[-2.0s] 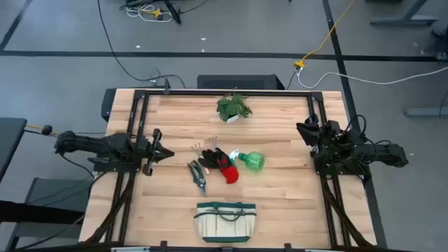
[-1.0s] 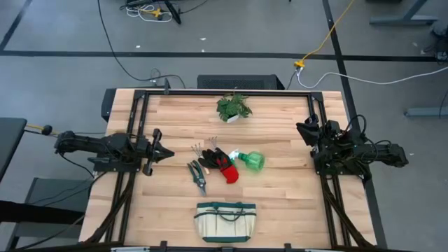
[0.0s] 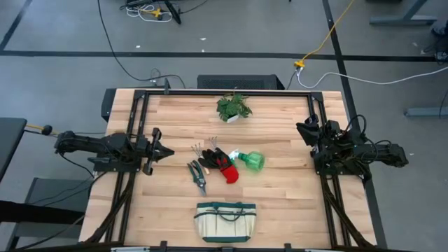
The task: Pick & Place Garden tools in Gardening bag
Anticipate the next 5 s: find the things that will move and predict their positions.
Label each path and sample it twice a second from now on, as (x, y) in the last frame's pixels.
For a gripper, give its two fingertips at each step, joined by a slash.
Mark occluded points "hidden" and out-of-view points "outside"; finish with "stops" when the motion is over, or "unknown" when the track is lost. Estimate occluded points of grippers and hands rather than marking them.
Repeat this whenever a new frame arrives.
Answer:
robot's left gripper: (174, 152)/(174, 154) (173, 157)/(173, 158) (173, 161)/(173, 162) (186, 177)/(185, 179) (197, 199)/(196, 201) (207, 208)/(207, 210) (208, 203)/(207, 206) (207, 198)/(205, 205) (208, 198)/(206, 205) (209, 203)/(207, 210) (208, 207)/(207, 213)

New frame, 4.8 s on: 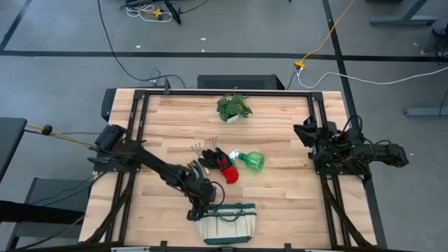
cream and green gardening bag: (226, 223) (226, 225) (226, 225) (226, 208) (227, 196) (227, 200) (227, 204) (227, 206) (229, 205) stops
robot's left gripper: (208, 206)/(207, 213) (207, 212)/(207, 214) (208, 212)/(208, 212) (206, 201)/(206, 201) (208, 187)/(208, 187) (207, 191)/(207, 191) (206, 200)/(206, 200) (206, 205)/(206, 205) (209, 205)/(208, 206) (213, 206)/(212, 208) (213, 206)/(212, 208)
robot's right gripper: (294, 129)/(293, 126) (294, 129)/(293, 126) (294, 129)/(293, 126) (294, 129)/(293, 126) (293, 129)/(293, 126) (293, 129)/(293, 126) (290, 129)/(290, 126) (288, 131)/(288, 129) (280, 140)/(279, 137) (259, 155)/(259, 152) (245, 173)/(244, 169)

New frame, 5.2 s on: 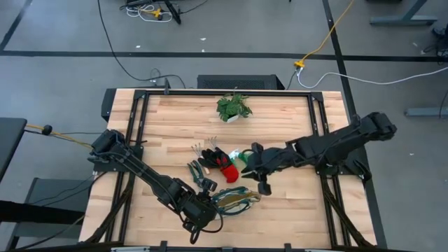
robot's left gripper: (213, 206)/(212, 208) (213, 206)/(212, 208) (213, 206)/(212, 208) (213, 206)/(212, 208) (213, 206)/(212, 208) (214, 210)/(213, 212) (221, 210)/(220, 212) (226, 210)/(225, 218) (225, 204)/(225, 213) (225, 205)/(224, 210) (222, 213)/(222, 213)
robot's right gripper: (242, 178)/(241, 174) (236, 193)/(235, 189) (234, 195)/(234, 191) (234, 196)/(233, 192) (233, 197)/(233, 193) (232, 195)/(232, 194) (232, 196)/(232, 195) (232, 195)/(232, 195) (231, 196)/(231, 195) (232, 194)/(231, 194) (230, 187)/(230, 187)

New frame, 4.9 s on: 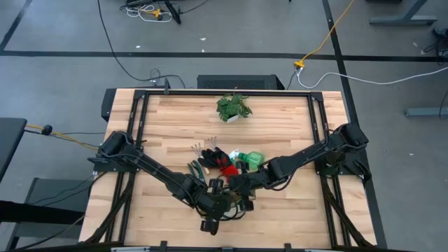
robot's left gripper: (223, 211)/(223, 212) (218, 220)/(218, 221) (213, 228)/(213, 228) (216, 227)/(215, 229) (218, 223)/(217, 226) (221, 216)/(219, 221) (220, 208)/(218, 215) (213, 189)/(212, 196) (199, 174)/(199, 181) (195, 171)/(195, 178) (195, 171)/(195, 178)
robot's right gripper: (230, 189)/(230, 189) (228, 178)/(228, 178) (230, 162)/(230, 162) (230, 171)/(230, 171) (231, 180)/(231, 178) (230, 182)/(230, 176) (232, 176)/(232, 169) (241, 158)/(242, 153) (243, 147)/(245, 142) (242, 149)/(244, 144) (240, 156)/(243, 149)

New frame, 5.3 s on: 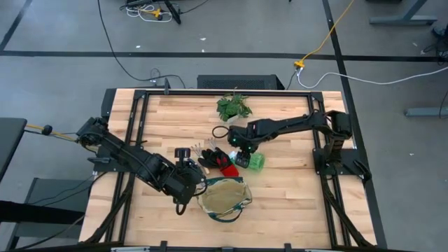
green spray bottle: (249, 160) (251, 159) (251, 158) (247, 155) (237, 150) (234, 156) (234, 163) (236, 170) (237, 178) (238, 185) (233, 191)
robot's right gripper: (240, 158)/(244, 150) (243, 161)/(246, 153) (245, 161)/(246, 156) (240, 156)/(241, 151) (228, 150)/(229, 145) (225, 153)/(226, 147) (224, 160)/(226, 153) (226, 165)/(228, 159) (230, 172)/(233, 165) (228, 182)/(232, 175) (226, 188)/(229, 181)

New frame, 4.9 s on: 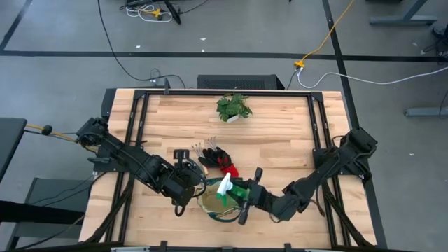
green spray bottle: (234, 190) (232, 191) (229, 193) (232, 195) (234, 197) (235, 201) (235, 203) (234, 203) (235, 204) stops
robot's right gripper: (225, 188)/(227, 181) (223, 189)/(224, 182) (220, 191)/(222, 184) (223, 191)/(224, 184) (228, 195)/(229, 188) (227, 198)/(229, 191) (231, 201)/(233, 192) (232, 205)/(234, 195) (236, 207)/(239, 196) (238, 207)/(240, 196) (241, 210)/(243, 200)

